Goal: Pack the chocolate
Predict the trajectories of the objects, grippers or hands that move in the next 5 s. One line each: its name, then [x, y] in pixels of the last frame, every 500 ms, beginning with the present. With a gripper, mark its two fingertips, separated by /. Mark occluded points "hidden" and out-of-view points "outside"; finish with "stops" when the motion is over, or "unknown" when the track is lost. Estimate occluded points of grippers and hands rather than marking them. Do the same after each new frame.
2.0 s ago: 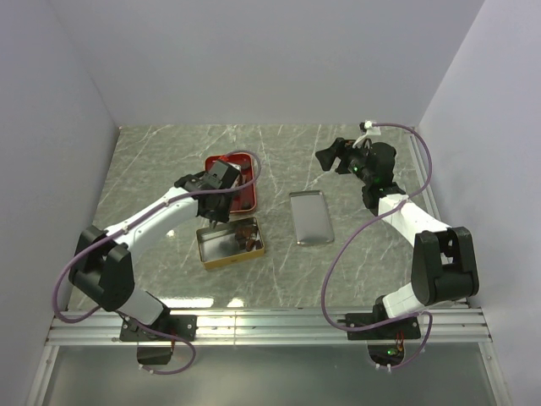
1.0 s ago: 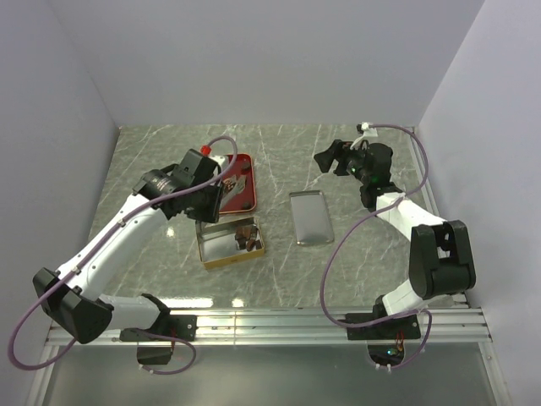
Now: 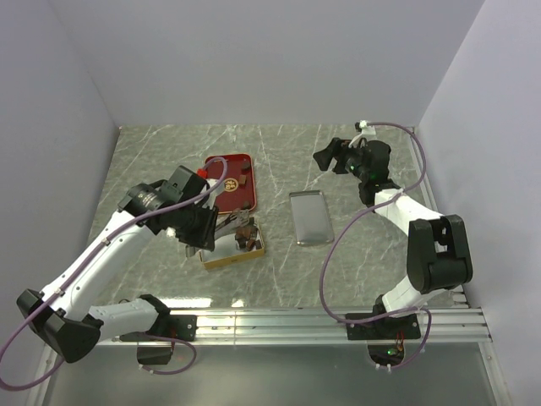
metal tongs: [218, 232] [217, 233] [211, 203] [237, 181] [238, 187] [237, 192] [234, 194] [230, 195] [226, 211] [226, 222] [226, 233]
dark oval chocolate: [232, 217] [225, 241] stops
brown rectangular chocolate: [243, 179] [243, 179] [243, 179] hidden hidden hidden hidden [239, 173] [239, 189] [241, 200] [243, 211]
robot's left gripper: [205, 246]/[214, 248] [204, 246]/[213, 248] [203, 217]/[213, 219] [227, 193]/[236, 195] [225, 199]/[235, 202] [225, 206]/[235, 208] [227, 207]/[234, 209] [223, 209]/[230, 210] [219, 224]/[226, 226] [217, 238]/[224, 239] [216, 249]/[223, 250]

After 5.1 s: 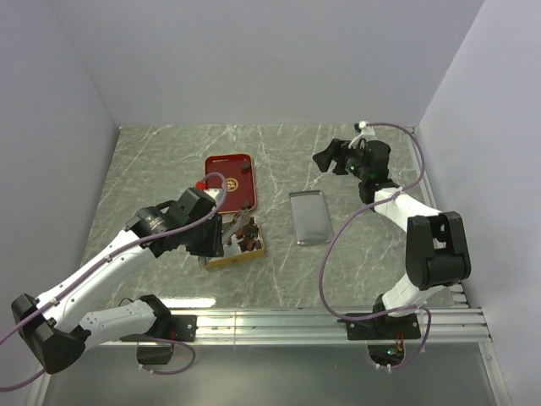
metal tongs: [226, 236] [225, 244] [214, 222] [224, 198] [232, 188] [234, 188] [233, 190] [233, 190] [233, 188] [229, 188] [224, 193]
brown rectangular chocolate: [243, 214] [239, 227] [239, 232] stops
robot's left gripper: [216, 252]/[223, 253] [213, 260]/[223, 262] [205, 239]/[215, 240] [216, 213]/[229, 215] [220, 198]/[232, 200] [222, 200]/[234, 202] [220, 201]/[231, 204] [222, 202]/[232, 204] [225, 201]/[232, 203] [221, 199]/[228, 200] [213, 210]/[220, 212]

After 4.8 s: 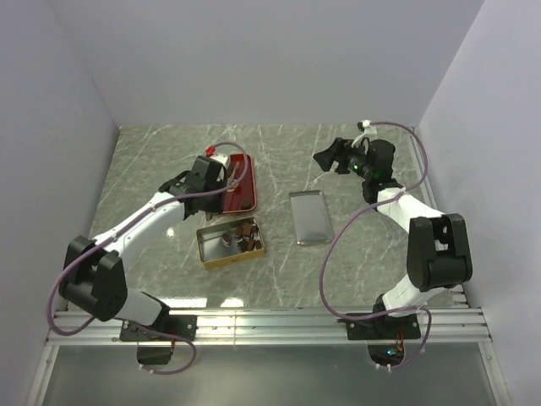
metal tongs: [223, 190] [225, 197] [223, 218] [219, 235] [216, 247] [214, 245] [215, 214] [208, 184] [161, 166] [163, 181] [161, 193]
dark square chocolate: [234, 166] [238, 170] [239, 192] [240, 212] [241, 227] [240, 235] [242, 239] stops
robot's left gripper: [215, 205]/[222, 206] [216, 214]/[222, 215] [214, 236]/[220, 236] [208, 254]/[215, 255] [202, 270]/[210, 270] [200, 270]/[209, 271] [199, 252]/[208, 252] [208, 198]/[218, 198] [160, 180]/[170, 177] [160, 202]/[172, 200] [153, 206]/[170, 202]

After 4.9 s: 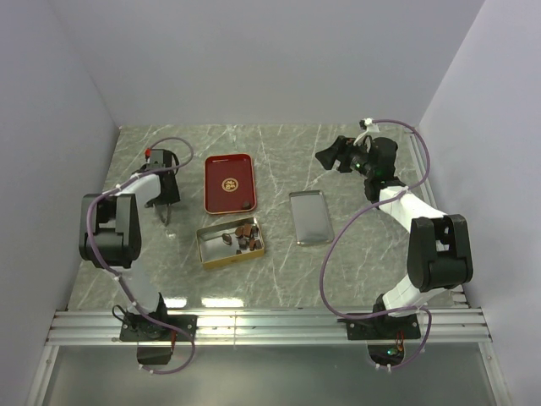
yellow bear-print tin lid: [311, 217] [311, 217] [311, 217] [311, 217] [310, 218] [304, 216] [302, 202] [286, 197] [274, 205] [269, 206] [269, 189]
robot's left gripper: [153, 206]/[170, 202] [140, 188]/[168, 180] [161, 158]/[188, 151] [169, 164]/[196, 159] [174, 165]/[199, 160] [174, 169]/[199, 165] [198, 169]/[222, 171] [246, 183]/[264, 195] [272, 216]/[278, 219] [269, 221]/[270, 222] [259, 204]/[261, 205]
robot's right gripper: [317, 154]/[334, 154] [318, 153]/[335, 153] [308, 156]/[327, 157] [311, 181]/[329, 184] [315, 196]/[324, 198] [319, 198]/[319, 198] [322, 185]/[322, 185] [299, 169]/[299, 169] [288, 178]/[288, 178] [291, 175]/[307, 172] [289, 167]/[308, 165]

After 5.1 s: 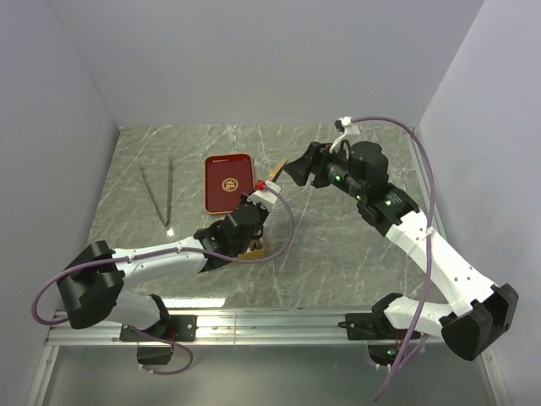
yellow bear-print tin lid: [270, 184] [262, 184] [257, 167] [269, 156] [274, 182] [269, 205] [262, 212] [258, 221] [253, 226] [250, 231] [247, 234]
robot's left gripper: [259, 197]/[260, 198] [257, 187]/[259, 188] [245, 177]/[265, 190] [234, 184]/[262, 201] [221, 209]/[250, 214] [203, 226]/[227, 222] [197, 236]/[220, 227] [193, 244]/[215, 233] [196, 247]/[218, 236] stops
robot's right gripper: [284, 166]/[303, 164] [265, 171]/[281, 170] [270, 173]/[272, 173] [279, 159]/[281, 159] [290, 177]/[292, 177] [284, 203]/[285, 204] [278, 207]/[279, 208] [274, 218]/[275, 219] [271, 224]/[273, 226] [271, 234]/[277, 237] [264, 240]/[272, 242]

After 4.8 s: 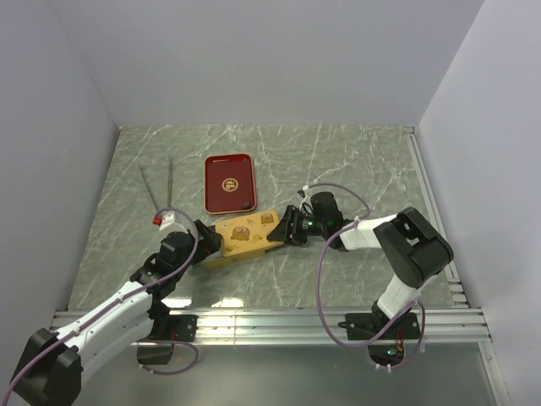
yellow bear-print tin lid: [249, 233] [245, 234] [241, 235] stops
robot's left gripper: [198, 247]/[220, 235] [200, 247]/[222, 236] [200, 248]/[221, 237] [201, 247]/[217, 239] [203, 245]/[216, 239] [205, 246]/[216, 240] [206, 249]/[216, 242] [208, 255]/[218, 248] [206, 257]/[220, 247] [206, 257]/[220, 247] [192, 237]/[215, 225]
robot's right gripper: [267, 237]/[275, 241] [258, 240]/[266, 242] [255, 243]/[264, 245] [253, 242]/[264, 245] [254, 243]/[267, 244] [255, 243]/[270, 244] [257, 243]/[271, 242] [257, 241]/[272, 240] [261, 239]/[276, 238] [262, 238]/[278, 237] [276, 224]/[293, 224]

